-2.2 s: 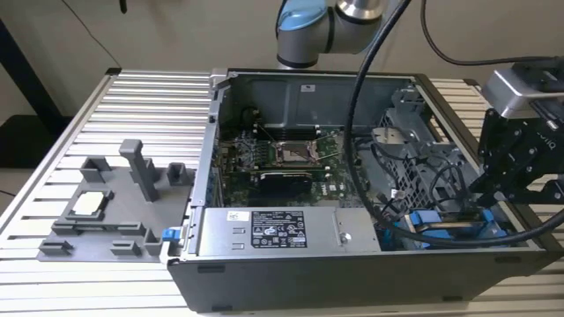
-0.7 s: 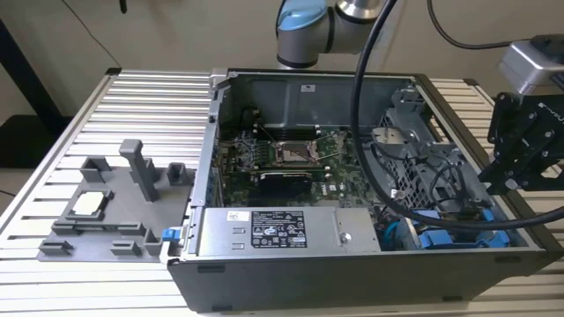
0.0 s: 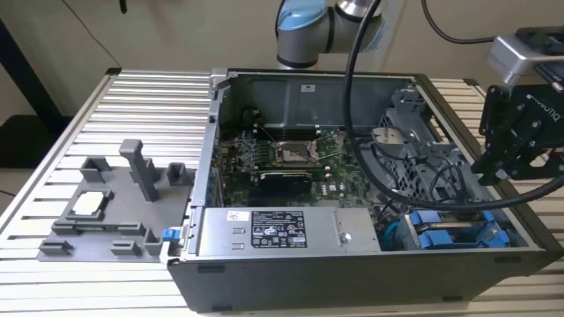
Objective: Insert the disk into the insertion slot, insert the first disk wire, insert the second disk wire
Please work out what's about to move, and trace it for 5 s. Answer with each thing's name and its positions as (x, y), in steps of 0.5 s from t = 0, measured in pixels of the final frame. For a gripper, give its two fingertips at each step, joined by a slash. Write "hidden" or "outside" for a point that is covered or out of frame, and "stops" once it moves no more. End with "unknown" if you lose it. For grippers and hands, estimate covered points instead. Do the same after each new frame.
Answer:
gripper: (479, 169)/(487, 180) (470, 161)/(476, 171) (459, 154)/(465, 163) (450, 153)/(456, 163) (441, 153)/(446, 163) (436, 153)/(441, 163) (433, 151)/(439, 161) (428, 148)/(433, 158) (424, 150)/(430, 159) (420, 151)/(426, 161) (417, 152)/(422, 162)

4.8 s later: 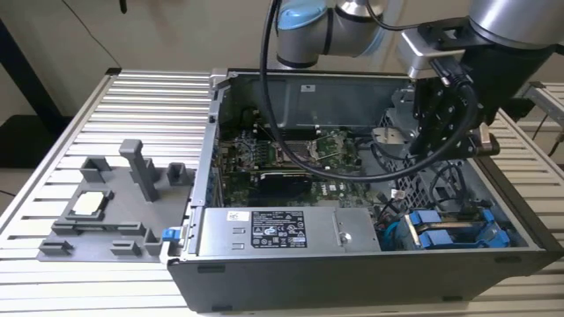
black disk cable: (420, 162) (420, 162) (420, 162) (420, 162) (420, 163) (420, 163) (420, 164) (423, 167) (425, 171) (427, 175) (429, 180)
gripper: (418, 152)/(423, 161) (416, 153)/(421, 162) (416, 153)/(422, 163) (418, 156)/(420, 160) (418, 156)/(420, 160) (418, 156)/(420, 159) (419, 157)/(421, 160) (423, 161)/(425, 165) (427, 168)/(430, 171) (431, 173)/(433, 176) (435, 178)/(437, 181)

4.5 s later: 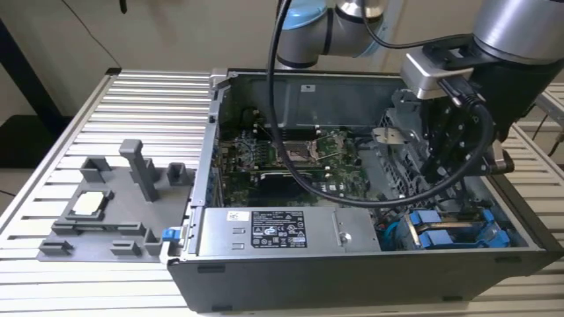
black disk cable: (427, 175) (429, 180) (431, 185) (433, 189) (434, 194) (436, 197) (438, 199) (439, 202) (441, 203) (442, 203) (444, 199)
gripper: (431, 173)/(433, 176) (435, 178)/(437, 181) (439, 183)/(441, 187) (444, 189)/(446, 193) (446, 194)/(449, 198) (449, 197)/(452, 201) (451, 199)/(454, 203) (454, 202)/(456, 206) (457, 204)/(460, 208) (458, 205)/(460, 209) (463, 198)/(465, 202)

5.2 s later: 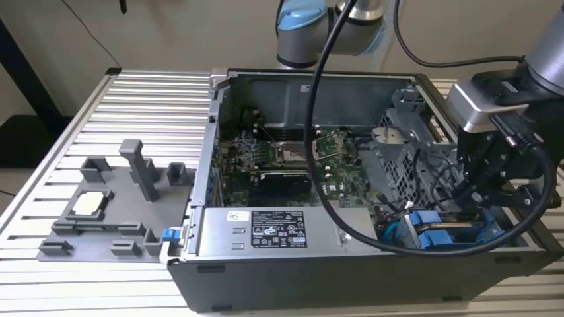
black disk cable: (445, 198) (439, 189) (433, 180) (427, 171) (422, 165) (420, 164) (420, 163) (420, 163) (420, 163) (421, 165) (423, 167)
gripper: (462, 194)/(465, 198) (451, 182)/(459, 195) (441, 171)/(450, 189) (433, 165)/(442, 183) (427, 159)/(435, 177) (423, 154)/(430, 171) (421, 153)/(428, 170) (421, 156)/(427, 169) (423, 160)/(425, 164) (423, 161)/(425, 165) (427, 166)/(429, 170)

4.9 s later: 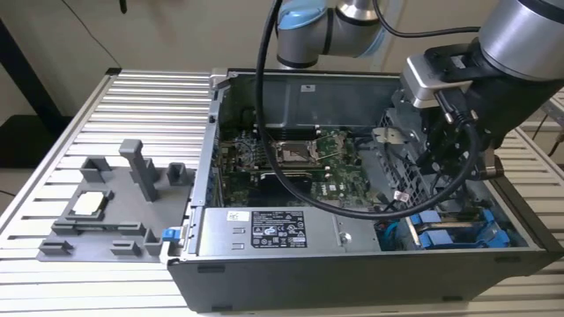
black disk cable: (422, 166) (426, 171) (429, 176) (433, 180) (437, 184) (440, 189) (443, 193) (443, 195) stops
gripper: (426, 165)/(428, 169) (431, 170)/(433, 174) (437, 175)/(439, 179) (445, 179)/(447, 183) (454, 183)/(456, 186) (458, 185)/(461, 189) (459, 190)/(461, 194) (458, 194)/(460, 198) stops

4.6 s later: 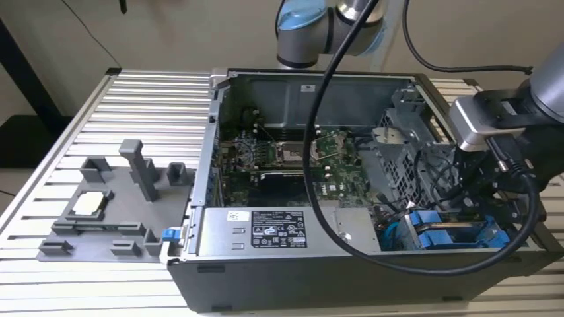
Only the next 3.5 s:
gripper: (456, 197)/(458, 201) (456, 199)/(458, 203) (456, 201)/(458, 205) (456, 203)/(458, 207) (456, 205)/(457, 209) (454, 208)/(456, 212) (453, 206)/(457, 215) (457, 200)/(461, 210)

